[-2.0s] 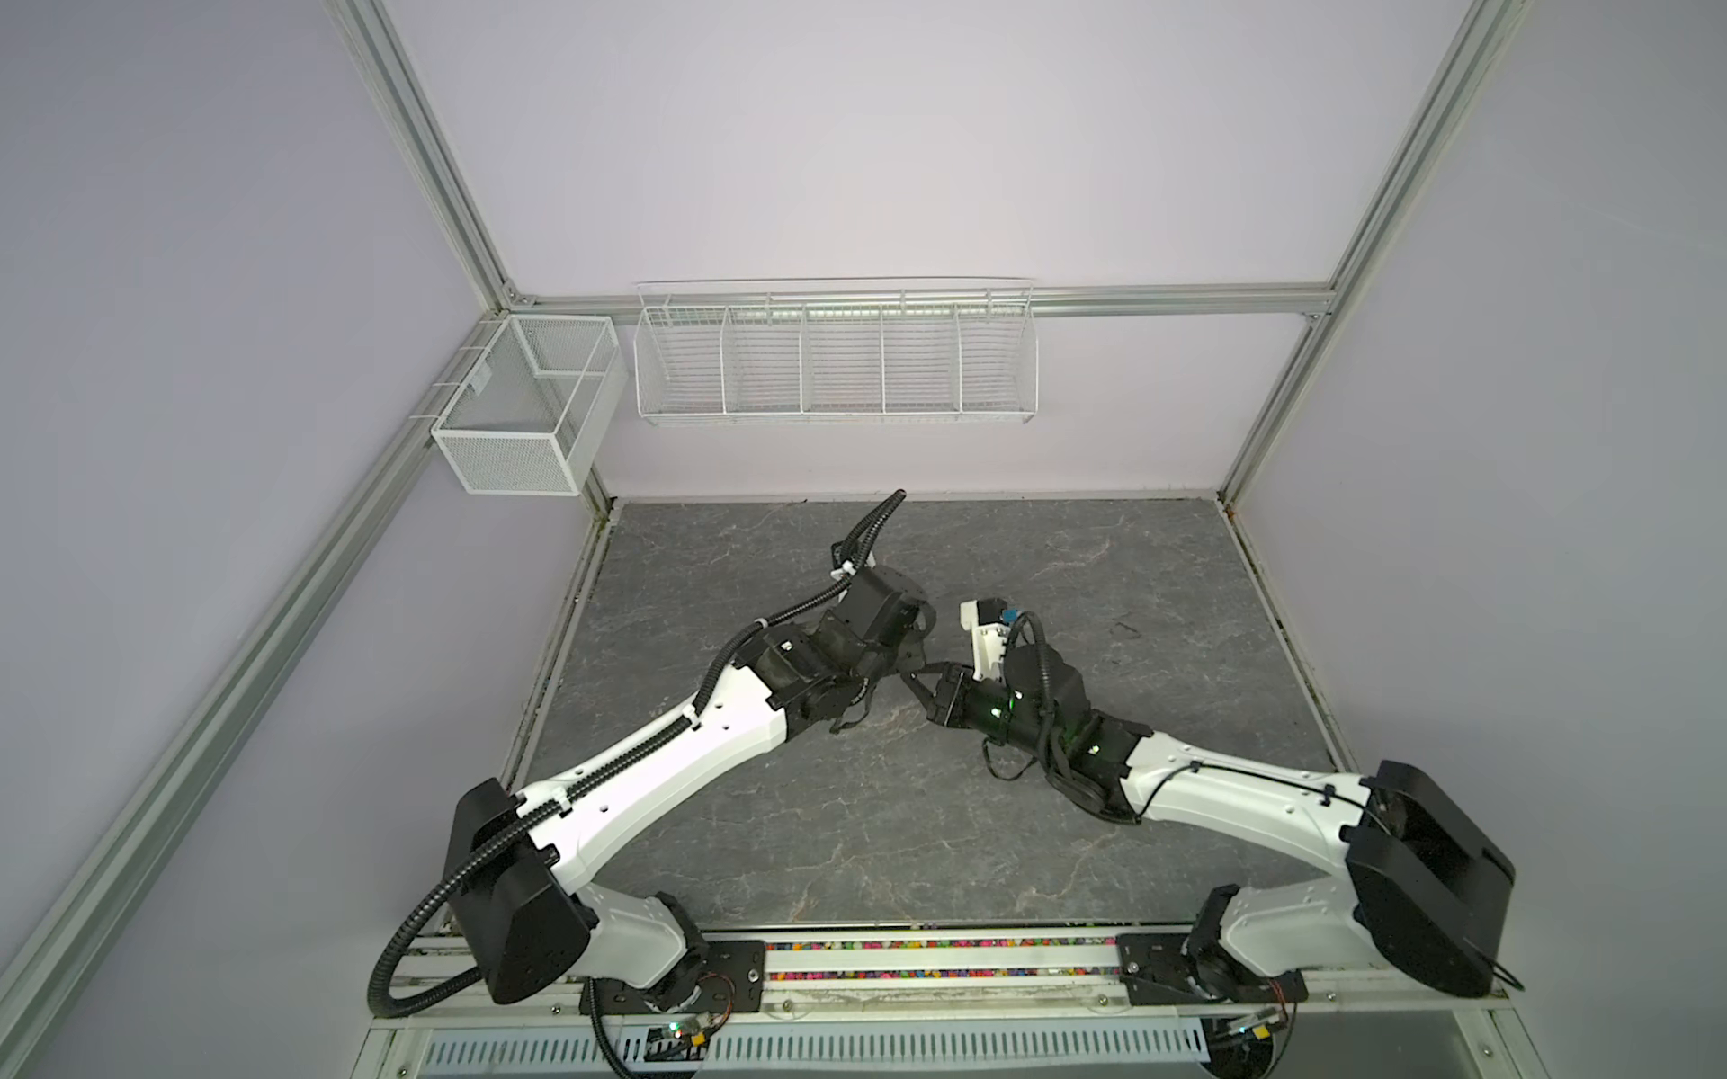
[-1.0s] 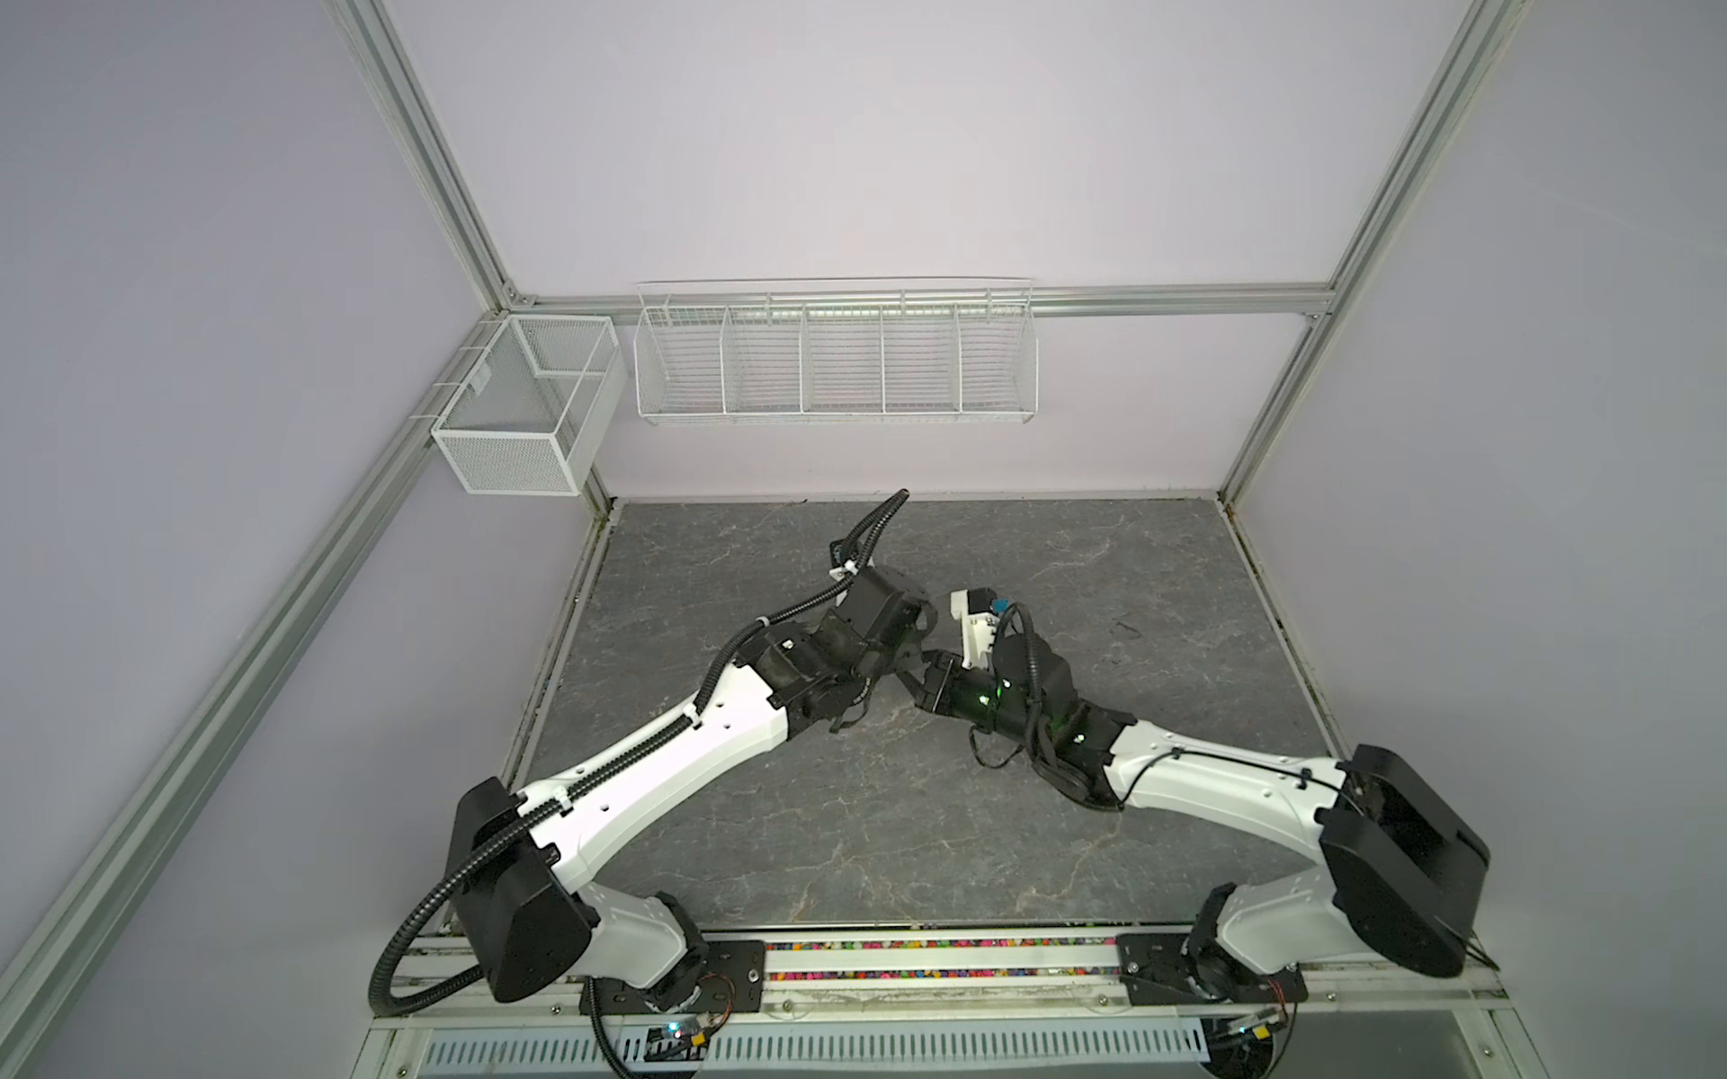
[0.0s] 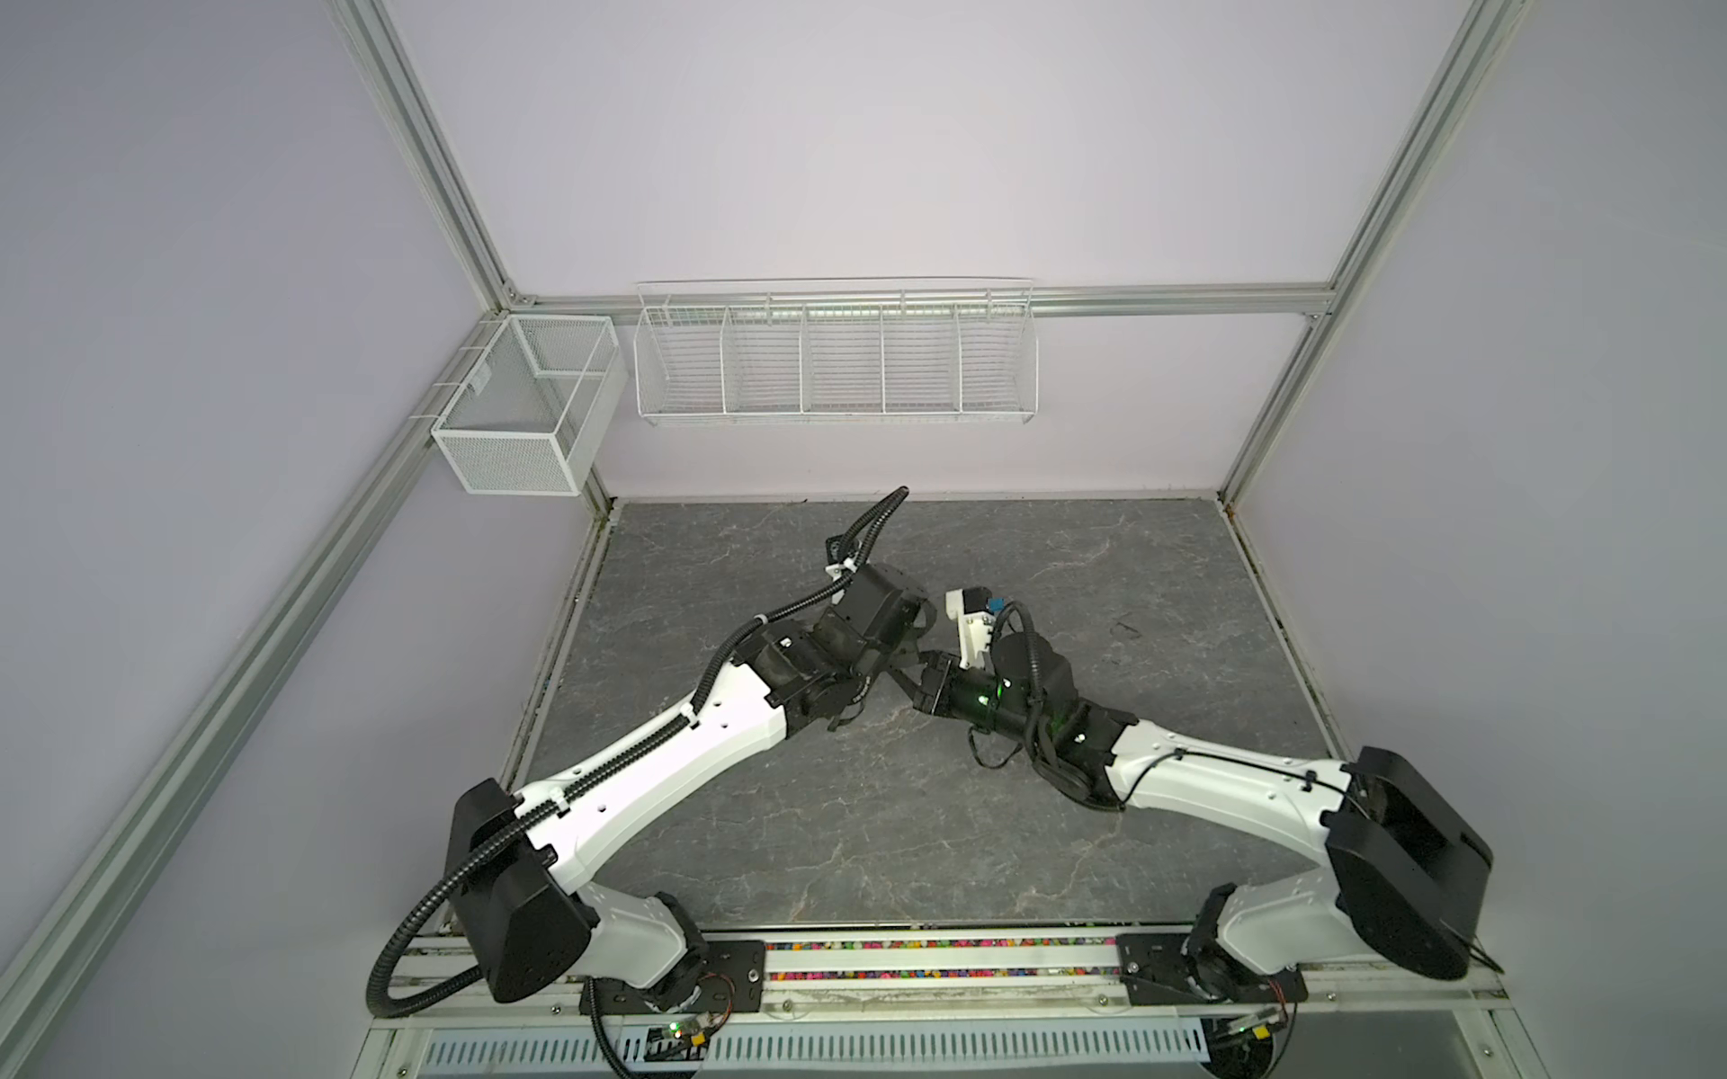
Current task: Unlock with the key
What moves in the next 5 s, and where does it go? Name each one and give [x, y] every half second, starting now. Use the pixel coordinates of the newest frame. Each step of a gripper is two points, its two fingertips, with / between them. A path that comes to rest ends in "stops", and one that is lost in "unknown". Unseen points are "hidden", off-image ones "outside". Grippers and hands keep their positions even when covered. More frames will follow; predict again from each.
robot's right gripper: [886, 661]/[887, 662] [887, 658]/[889, 659] [885, 651]/[887, 652] [885, 648]/[887, 649] [881, 648]/[888, 649] [879, 647]/[889, 648] [879, 643]/[882, 643] [877, 641]/[879, 641] [876, 633]/[878, 633] stops

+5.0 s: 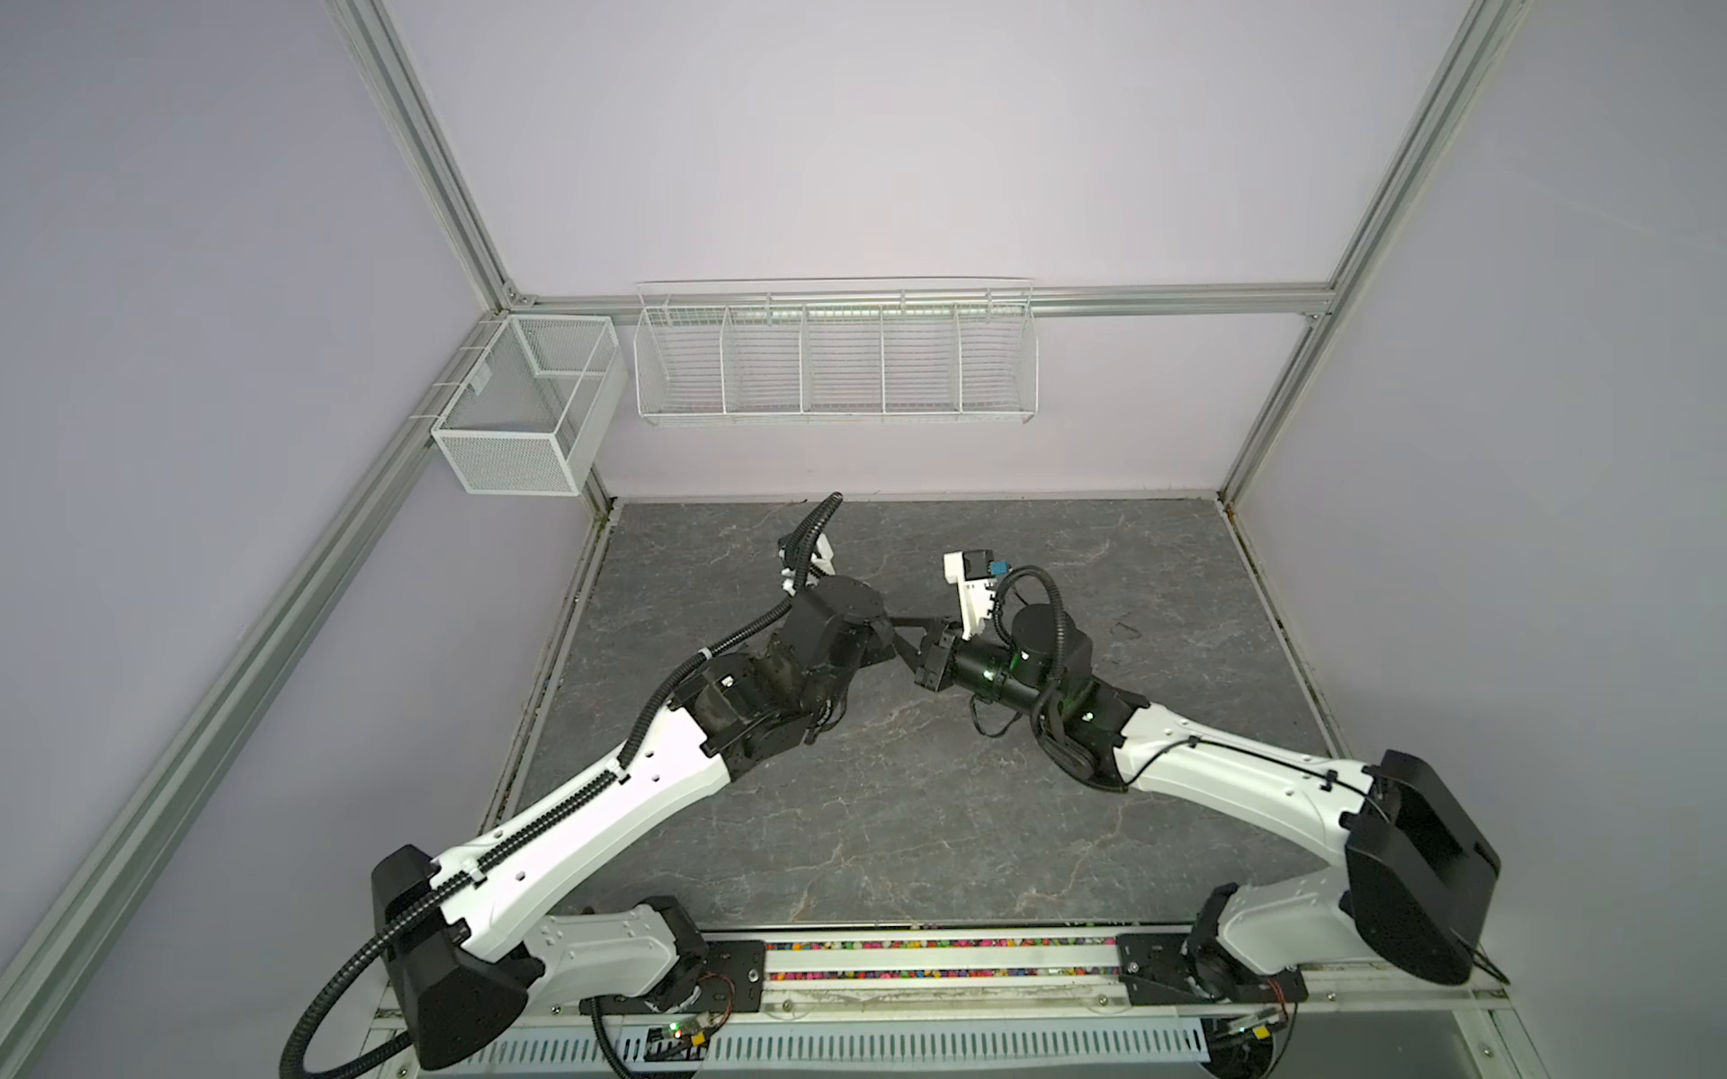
small blue padlock with key: hidden hidden hidden hidden [874, 610] [877, 599] [879, 603] [878, 607] [883, 638] [890, 662] [894, 659]
robot's left gripper: [864, 607]/[880, 602] [883, 617]/[898, 613] [883, 619]/[899, 614] [881, 621]/[896, 616] [873, 617]/[886, 610] [877, 605]/[889, 598] [877, 607]/[889, 602] [867, 609]/[881, 605] [872, 658]/[887, 664] [882, 664]/[896, 672] [888, 661]/[901, 669]
robot's right gripper: [880, 622]/[882, 622] [892, 638]/[899, 637] [893, 639]/[898, 638] [891, 640]/[893, 640] [887, 631]/[888, 631] [891, 619]/[892, 619] [891, 626]/[894, 626] [904, 636]/[916, 634] [930, 625]/[963, 616] [913, 644]/[951, 628] [900, 639]/[940, 621]

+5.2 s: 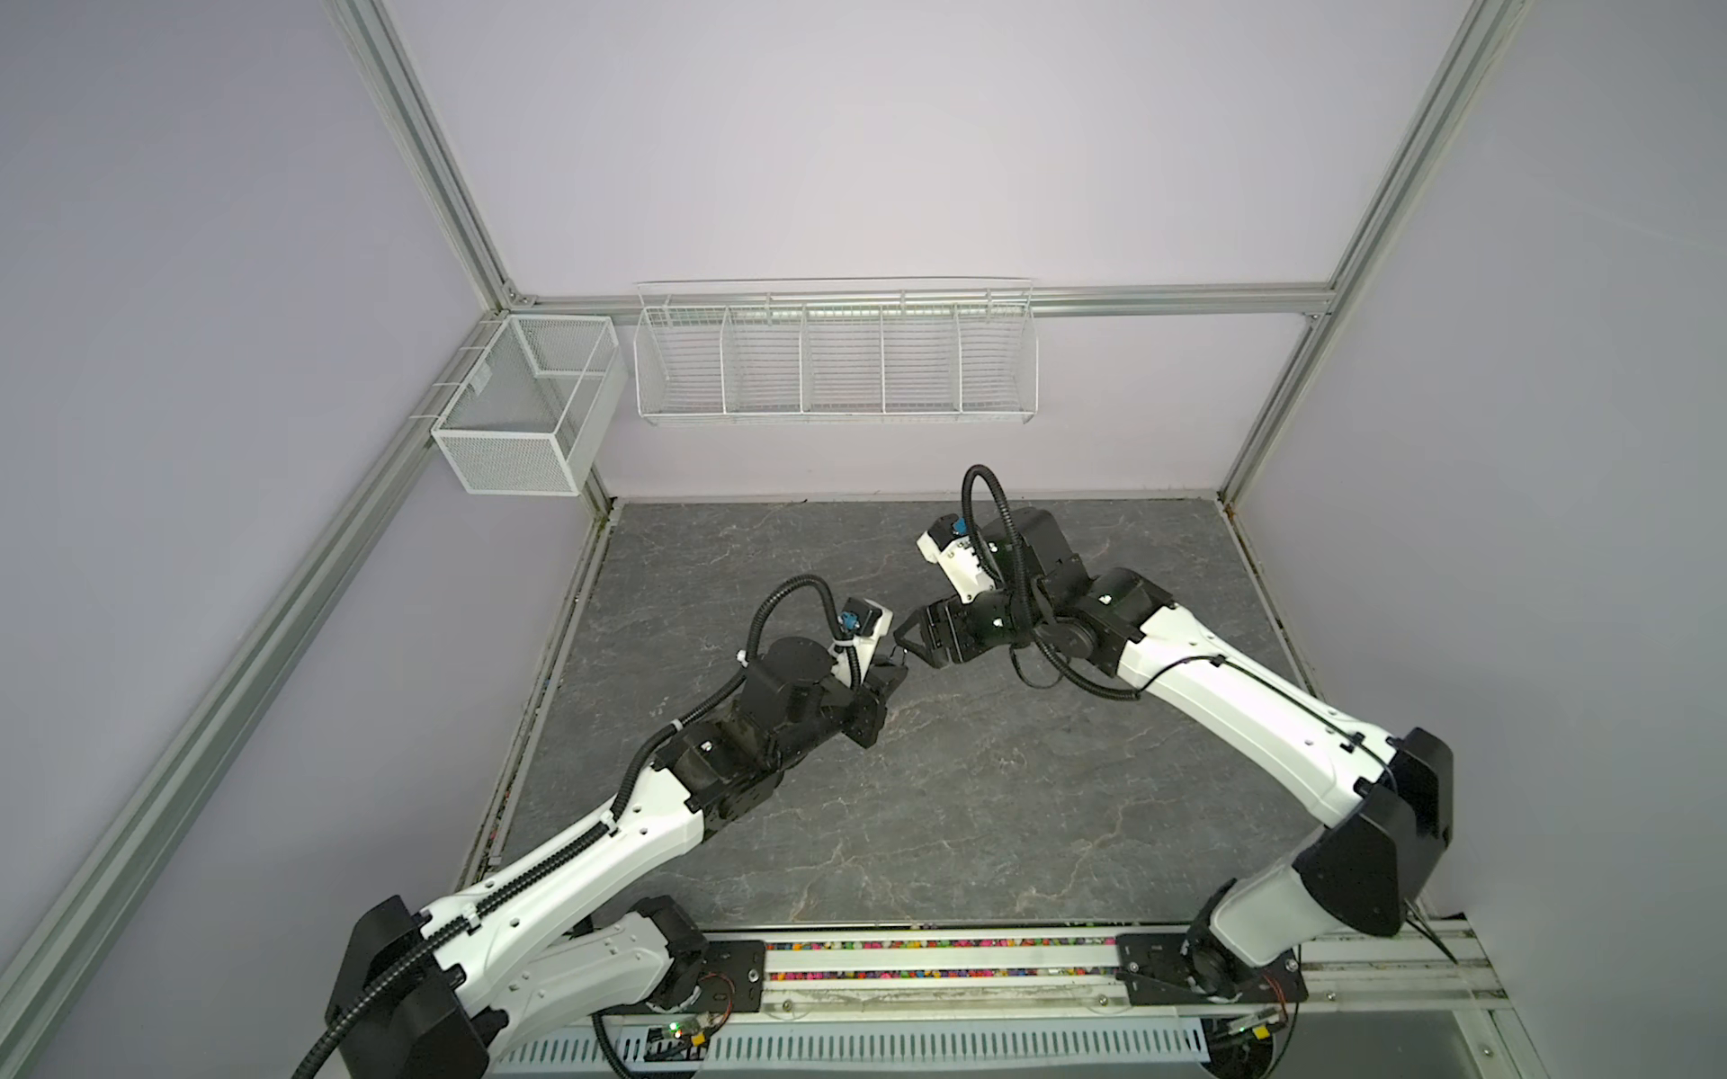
small blue padlock with key: [896, 658] [896, 658] [898, 659] [901, 661] [907, 662] [931, 666] hidden hidden hidden hidden hidden
robot's left gripper: [888, 661]/[901, 670] [889, 660]/[902, 669] [889, 660]/[902, 669] [889, 659]/[903, 667] [891, 660]/[904, 668] [936, 671]/[950, 678] [943, 712]/[958, 714] [938, 734]/[952, 736] [934, 738]/[949, 740] [932, 737]/[950, 739] [907, 703]/[947, 702]
robot's right gripper: [897, 637]/[936, 620] [897, 638]/[938, 620] [904, 636]/[946, 617] [917, 651]/[959, 631] [925, 656]/[966, 636] [998, 647]/[1046, 638] [1043, 674]/[1092, 684] [1051, 670]/[1098, 686] [1046, 672]/[1090, 689] [1047, 672]/[1092, 689] [1067, 653]/[1112, 672]

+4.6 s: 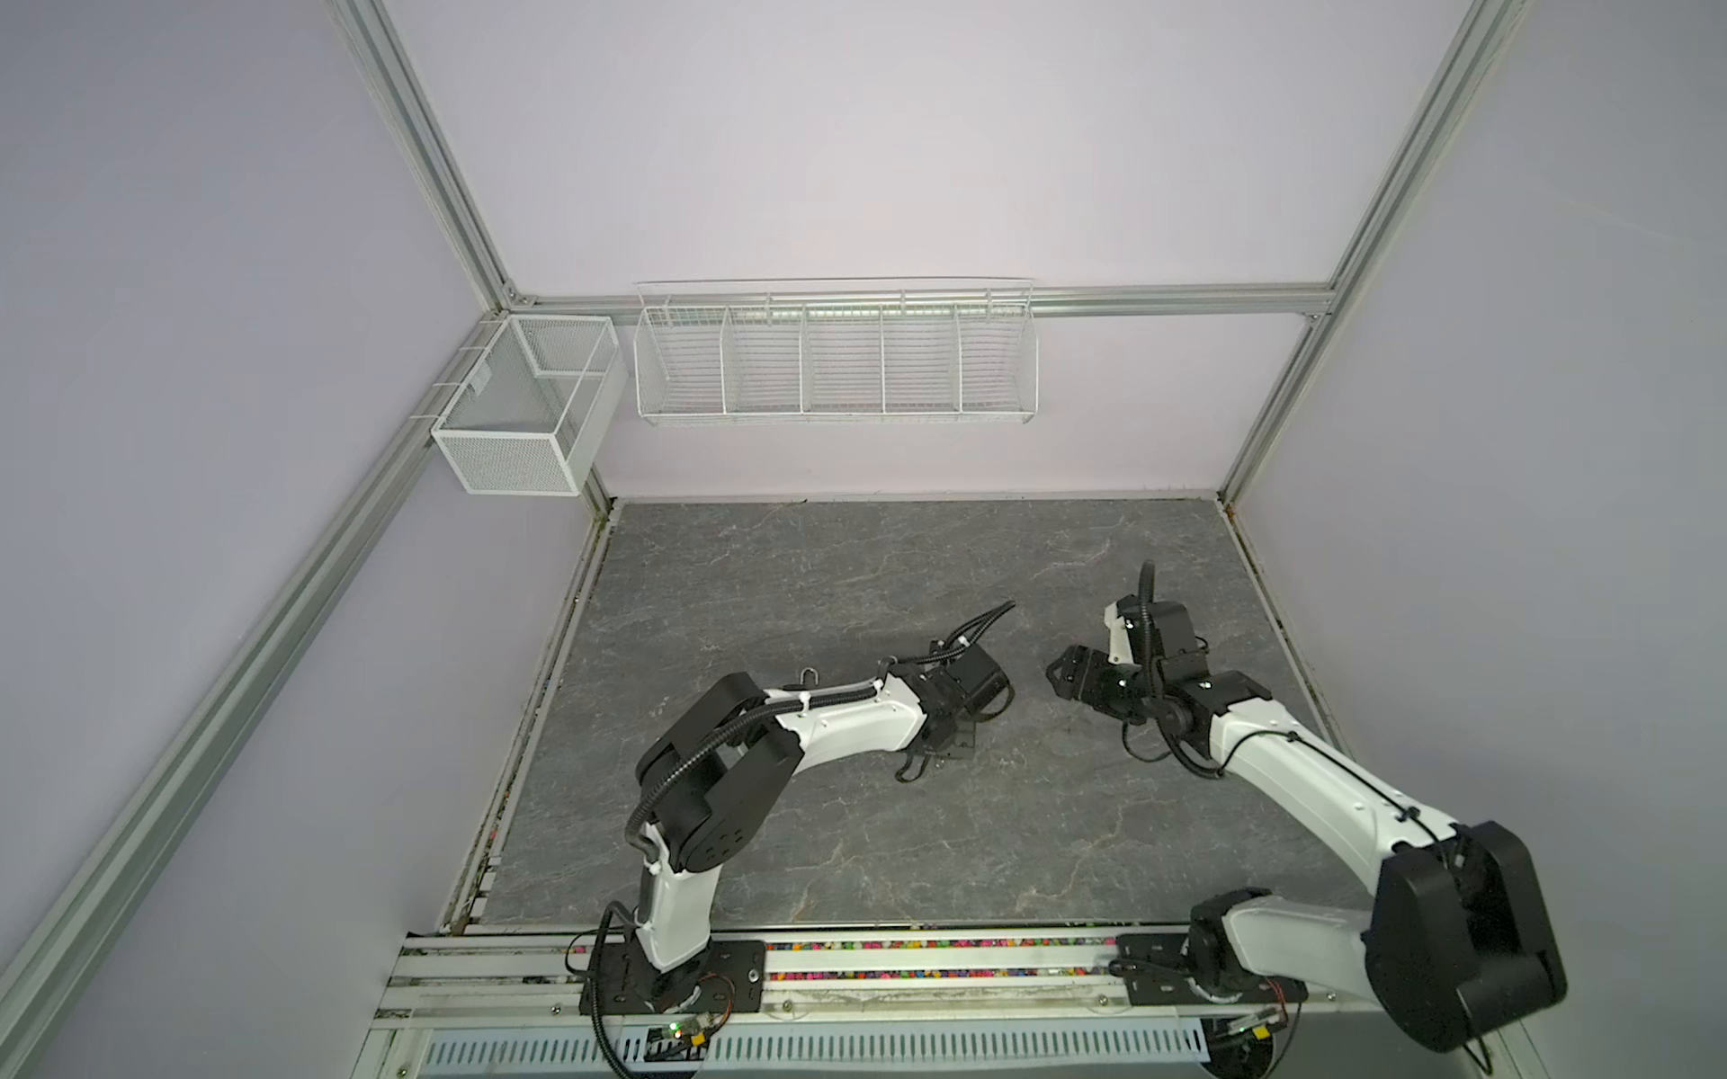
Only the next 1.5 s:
robot's left gripper: [929, 736]/[951, 738] [866, 663]/[924, 655] [580, 687]/[647, 644] [631, 657]/[699, 636]
robot's right gripper: [1048, 671]/[1093, 689] [1094, 624]/[1145, 646] [1210, 646]/[1270, 677] [1134, 653]/[1192, 660]

